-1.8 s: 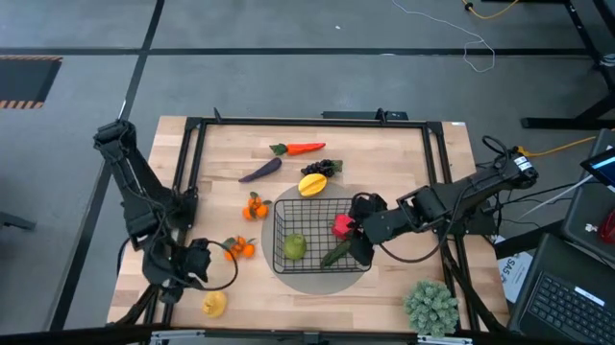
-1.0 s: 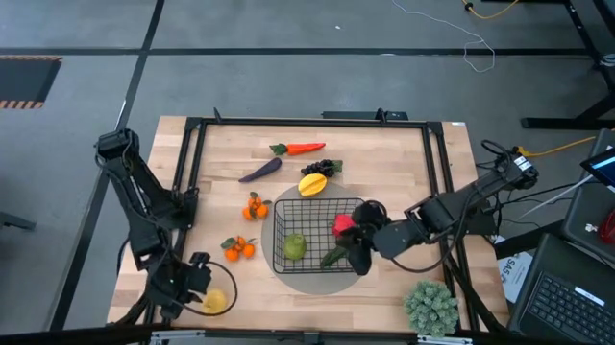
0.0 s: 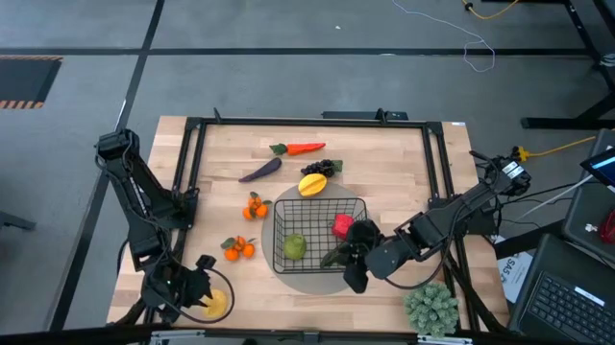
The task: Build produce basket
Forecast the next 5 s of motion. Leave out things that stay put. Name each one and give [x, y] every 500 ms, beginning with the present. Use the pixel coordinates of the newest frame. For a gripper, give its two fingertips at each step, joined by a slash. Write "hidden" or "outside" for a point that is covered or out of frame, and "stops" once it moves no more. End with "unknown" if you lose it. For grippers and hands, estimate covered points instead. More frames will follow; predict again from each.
yellow pear: [214, 304] [214, 304] [214, 304] [216, 302] [234, 299] [265, 264] [298, 220] [310, 222] [316, 235] [321, 245] [321, 245]
robot's left gripper: [212, 300]/[207, 306] [210, 301]/[206, 307] [214, 300]/[210, 307] [213, 301]/[211, 305] [221, 305]/[221, 305] [243, 243]/[243, 243] [286, 215]/[286, 215] [296, 216]/[295, 220] [284, 208]/[283, 213] [241, 235]/[241, 239] [238, 237]/[238, 241]
robot's right gripper: [335, 262]/[339, 254] [335, 263]/[339, 254] [335, 263]/[339, 254] [335, 263]/[339, 254] [335, 263]/[339, 254] [335, 261]/[338, 251] [336, 199]/[343, 190] [335, 177]/[342, 168] [336, 190]/[341, 180] stops

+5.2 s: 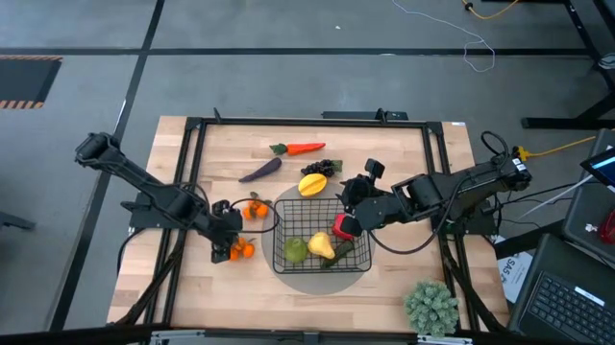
tangerine cluster: [238, 248] [238, 248] [239, 249] [240, 249] [241, 250] [244, 241] [248, 231] [259, 205] [285, 203] [301, 200] [305, 201]
robot's left gripper: [238, 236]/[239, 240] [237, 237]/[237, 241] [235, 238]/[235, 242] [235, 241]/[235, 245] [238, 244]/[238, 248] [241, 242]/[241, 245] [242, 242]/[242, 242] [258, 205]/[258, 205] [281, 201]/[281, 201] [294, 199]/[294, 199] [299, 202]/[299, 202]
robot's right gripper: [337, 194]/[341, 184] [337, 194]/[341, 184] [337, 194]/[341, 184] [337, 194]/[341, 184] [338, 194]/[342, 184] [338, 194]/[342, 184] [338, 194]/[342, 184] [338, 194]/[342, 184] [338, 194]/[342, 184] [318, 198]/[321, 187] [297, 202]/[300, 191]

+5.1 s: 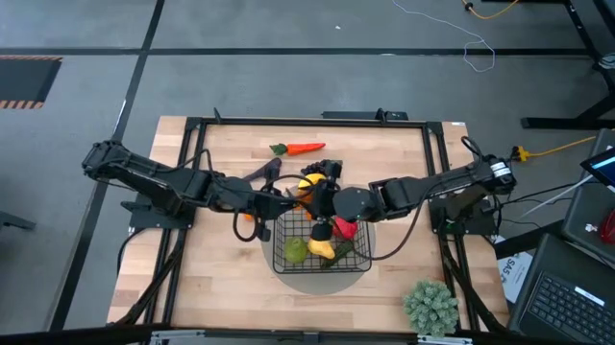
tangerine cluster: [306, 201] [306, 202] [307, 203] [307, 203] [312, 207] hidden hidden hidden [339, 203] [338, 204] [332, 209]
robot's left gripper: [299, 202]/[299, 202] [298, 201]/[298, 201] [301, 204]/[301, 204] [303, 203]/[303, 203] [303, 202]/[303, 203] [299, 189]/[299, 195] [266, 171]/[268, 178] [235, 161]/[238, 168] [243, 196]/[244, 203] [243, 188]/[245, 194] [243, 188]/[245, 194]
robot's right gripper: [297, 202]/[299, 191] [298, 212]/[299, 200] [296, 211]/[297, 200] [297, 209]/[298, 201] [300, 206]/[300, 206] [305, 206]/[305, 206] [316, 194]/[316, 194] [333, 175]/[333, 175] [329, 191]/[329, 191] [329, 191]/[329, 191] [323, 201]/[323, 201]

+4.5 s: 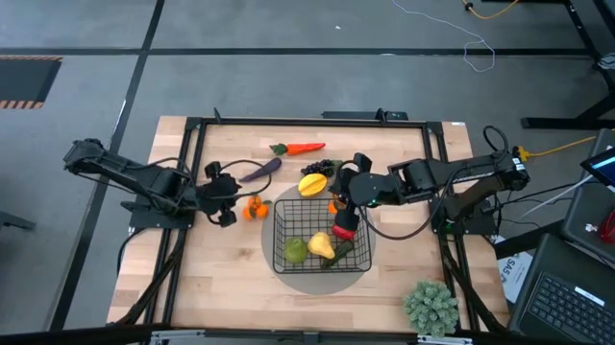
tangerine cluster: [338, 204] [332, 209] [322, 217] [311, 225] stops
dark grape bunch: [321, 169] [321, 169] [321, 169] [321, 169] [321, 169] [321, 169] [321, 169] [321, 169] [321, 167] [324, 161] [326, 155]
robot's right gripper: [329, 191]/[329, 191] [323, 201]/[323, 201] [317, 200]/[317, 199] [310, 206]/[312, 192] [306, 181]/[310, 168] [326, 158]/[331, 149] [326, 165]/[332, 158] [327, 173]/[332, 166] [328, 176]/[332, 169] [333, 164]/[333, 164] [331, 143]/[331, 143]

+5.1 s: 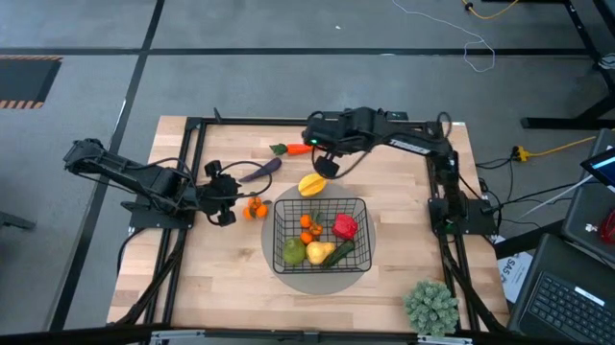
dark grape bunch: [327, 154] [318, 184] [316, 213] [315, 218] [301, 218] [298, 216] [301, 213] [314, 232] stops
robot's right gripper: [333, 144]/[333, 144] [331, 183]/[331, 183] [336, 223]/[336, 223] [336, 226]/[337, 224] [322, 221]/[322, 218] [317, 218]/[318, 215] [317, 216]/[317, 212] [314, 220]/[317, 209] [314, 220]/[317, 209] [311, 202]/[315, 191] [310, 172]/[315, 163]

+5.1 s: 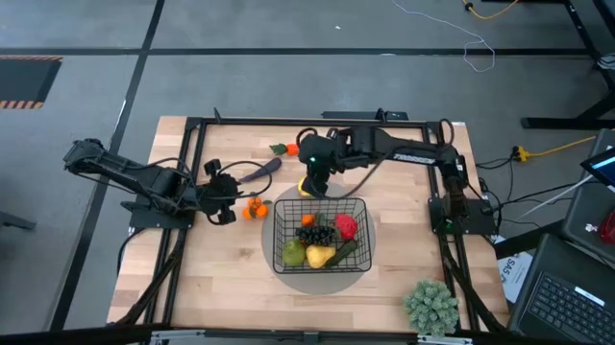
yellow starfruit: [312, 185] [312, 185] [313, 184] [313, 182] [312, 182] [312, 181] [311, 181] [310, 181] [310, 181] [311, 182] [314, 170]
robot's right gripper: [311, 169]/[316, 160] [309, 188]/[310, 179] [310, 190]/[309, 182] [310, 187]/[310, 178] [307, 184]/[308, 176] [306, 165]/[307, 156] [314, 177]/[314, 170] [313, 182]/[313, 175] [317, 186]/[316, 179] [316, 184]/[316, 181] [318, 176]/[318, 176]

